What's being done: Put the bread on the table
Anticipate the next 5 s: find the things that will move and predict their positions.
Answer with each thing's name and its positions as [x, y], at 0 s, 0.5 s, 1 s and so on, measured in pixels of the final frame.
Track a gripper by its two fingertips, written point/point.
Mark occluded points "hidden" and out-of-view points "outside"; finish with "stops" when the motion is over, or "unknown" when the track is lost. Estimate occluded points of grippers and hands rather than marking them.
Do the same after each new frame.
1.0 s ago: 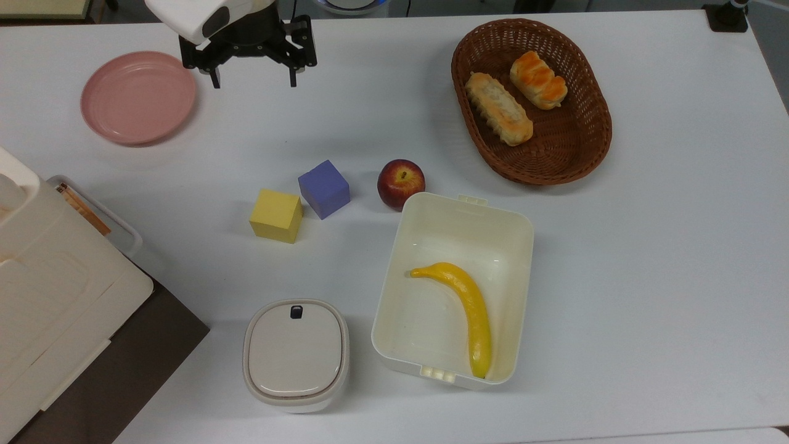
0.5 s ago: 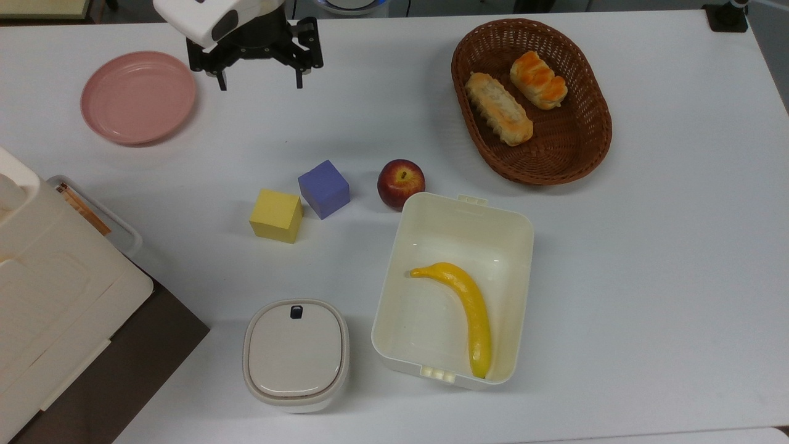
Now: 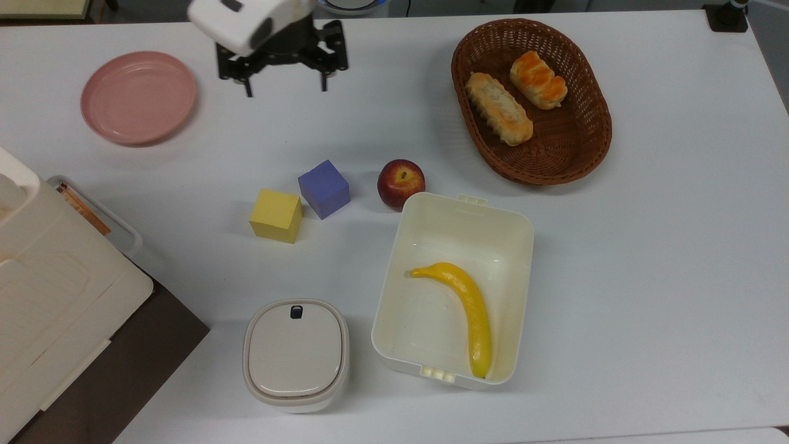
orange-glazed bread roll: [538, 80] [538, 80] [538, 80] [538, 80] [538, 80] [537, 80] [535, 80] [532, 78] [498, 53] [399, 77] [331, 107]
gripper: [249, 90]/[318, 85] [331, 92]/[392, 76] [406, 67]/[457, 42] [460, 56]/[500, 26] [489, 67]/[523, 39] [507, 83]/[542, 61] [517, 82]/[537, 70] [524, 74]/[530, 71] [494, 46]/[498, 44] [394, 64]/[400, 62] [317, 87]/[327, 85]

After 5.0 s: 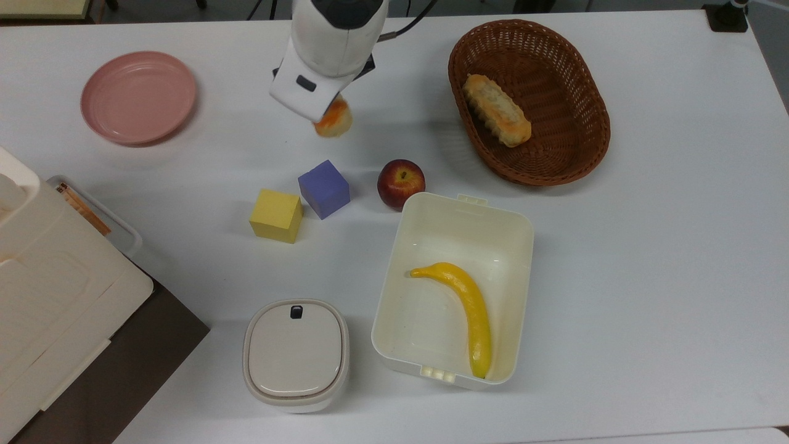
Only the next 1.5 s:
orange-glazed bread roll: [327, 109] [328, 137] stops
gripper: [313, 88]/[326, 85] [278, 89]/[337, 78] [238, 85]/[305, 80] [229, 96]/[299, 99]

